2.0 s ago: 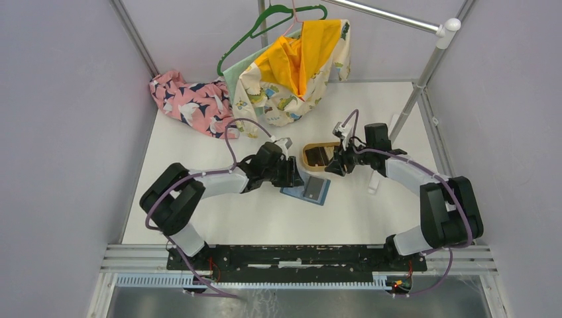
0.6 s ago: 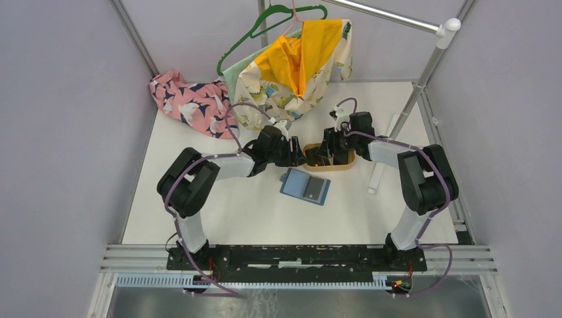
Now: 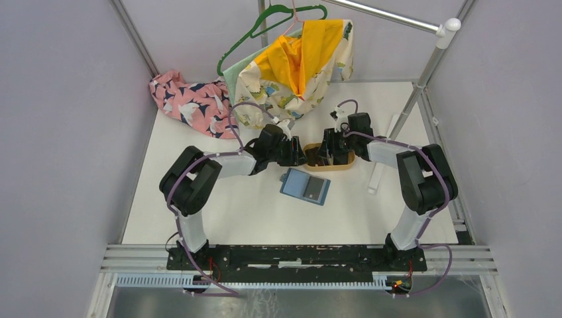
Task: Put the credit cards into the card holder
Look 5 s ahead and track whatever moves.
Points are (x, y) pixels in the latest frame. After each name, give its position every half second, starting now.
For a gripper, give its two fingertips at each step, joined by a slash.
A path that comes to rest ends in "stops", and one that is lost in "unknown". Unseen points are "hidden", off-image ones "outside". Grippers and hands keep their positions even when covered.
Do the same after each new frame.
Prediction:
black credit card: (320, 156) (320, 156) (320, 156) (320, 156) (320, 156) (320, 155) (322, 154) (325, 153) (329, 148) (327, 147) (315, 160)
robot's left gripper: (300, 161)/(308, 161) (304, 164)/(310, 164) (304, 164)/(309, 164) (305, 164)/(310, 164) (306, 164)/(311, 164) (306, 164)/(311, 164) (306, 164)/(311, 164) (306, 163)/(311, 163) (306, 159)/(311, 160) (292, 155)/(302, 157) (279, 156)/(293, 163)
robot's right gripper: (317, 154)/(325, 152) (314, 155)/(321, 154) (314, 154)/(319, 153) (309, 153)/(314, 153) (310, 160)/(316, 161) (311, 158)/(316, 159) (315, 156)/(320, 157) (320, 154)/(323, 155) (326, 154)/(326, 154) (333, 140)/(333, 140) (317, 163)/(317, 163)

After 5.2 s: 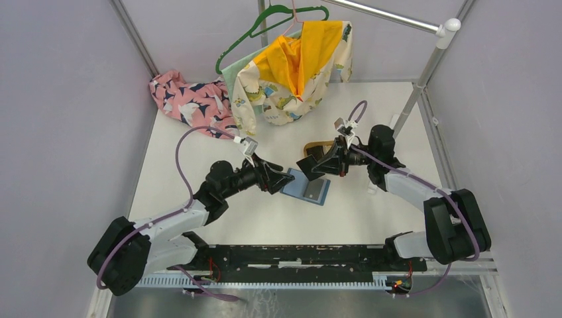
black credit card: (309, 167) (308, 169) (307, 172) (306, 171) (305, 169) (298, 174) (289, 182) (289, 184) (295, 181) stops
robot's left gripper: (283, 167)/(294, 176) (294, 168)/(298, 176) (302, 170)/(302, 170) (298, 166)/(304, 176) (301, 168)/(303, 172) (299, 171)/(299, 171) (287, 181)/(287, 181) (289, 182)/(289, 182) (295, 180)/(295, 180) (296, 182)/(296, 182) (297, 176)/(297, 176)
robot's right gripper: (312, 169)/(312, 169) (308, 177)/(308, 177) (308, 180)/(307, 176) (308, 180)/(308, 180) (306, 178)/(306, 178) (311, 187)/(309, 165) (317, 213)/(315, 210) (317, 210)/(317, 210) (328, 194)/(328, 194) (326, 187)/(326, 187) (326, 189)/(326, 186)

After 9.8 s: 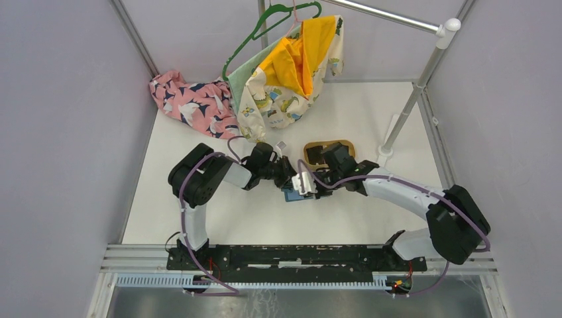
yellow and cream patterned garment: (290, 76) (290, 76) (290, 76) (290, 76) (289, 79) (287, 82) (288, 86) (291, 88) (293, 90) (296, 92) (299, 87)
robot's left gripper: (305, 184)/(305, 184) (305, 185)/(306, 184) (305, 185)/(307, 184) (306, 184)/(309, 182) (296, 173)/(302, 171) (268, 166)/(286, 165) (274, 193)/(292, 198) (277, 188)/(296, 193) (283, 190)/(284, 190) (290, 186)/(290, 186) (323, 183)/(323, 183)
robot's right gripper: (305, 191)/(305, 191) (293, 193)/(293, 193) (301, 188)/(301, 188) (311, 185)/(311, 185) (322, 189)/(323, 175) (326, 190)/(330, 179) (327, 193)/(332, 184) (326, 191)/(330, 185) (324, 193)/(327, 187) (321, 196)/(323, 190) (332, 180)/(336, 174)

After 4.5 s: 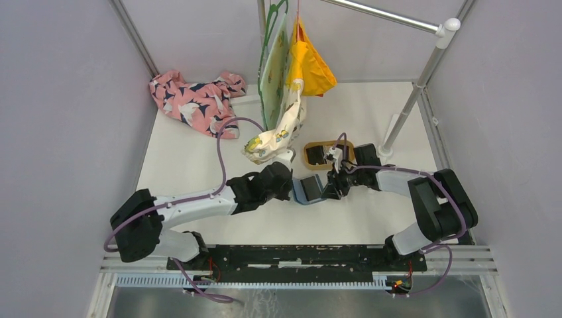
blue card holder: (310, 189) (315, 190) (320, 191) (319, 190) (319, 188) (319, 186) (319, 186) (319, 186) (315, 189) (301, 189) (291, 192)
yellow and cream patterned garment: (296, 92) (299, 87) (303, 81) (298, 81) (292, 83) (284, 89) (285, 86) (285, 82) (289, 79) stops
green hanger with pale green cloth: (274, 63) (274, 63) (273, 63) (274, 59) (273, 54) (269, 53) (268, 55) stops
robot's left gripper: (290, 186)/(290, 186) (324, 183)/(324, 183) (325, 183)/(330, 184) (324, 183)/(333, 183) (310, 172)/(320, 173) (290, 197)/(306, 192) (304, 189)/(313, 181) (313, 184)/(314, 182) (307, 189)/(309, 189) (292, 179)/(294, 181) (294, 195)/(301, 206)
robot's right gripper: (320, 196)/(323, 190) (333, 179)/(337, 173) (332, 180)/(333, 177) (329, 190)/(328, 188) (327, 189)/(327, 188) (327, 186)/(327, 185) (326, 186)/(326, 186) (326, 187)/(326, 186) (333, 180)/(333, 176) (339, 173)/(340, 170) (342, 171)/(344, 167)

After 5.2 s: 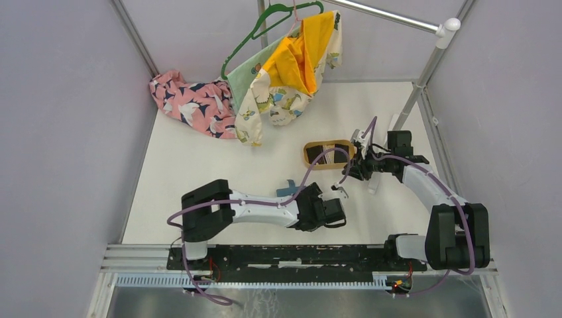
blue card holder: (291, 194) (292, 196) (293, 197) (293, 198) (293, 199) (292, 199) (292, 205) (292, 210) stops
robot's left gripper: (298, 198)/(310, 215) (285, 191)/(296, 197) (272, 180)/(280, 182) (283, 178)/(291, 184) (290, 177)/(294, 180) (293, 181)/(293, 181) (291, 194)/(291, 194) (290, 196)/(290, 196) (291, 200)/(291, 200) (292, 202)/(294, 203) (288, 202)/(291, 203)
robot's right gripper: (342, 172)/(344, 168) (331, 198)/(327, 172) (304, 205)/(299, 195) (306, 201)/(305, 197) (307, 202)/(305, 198) (308, 201)/(306, 198) (302, 203)/(301, 200) (298, 212)/(297, 210) stops

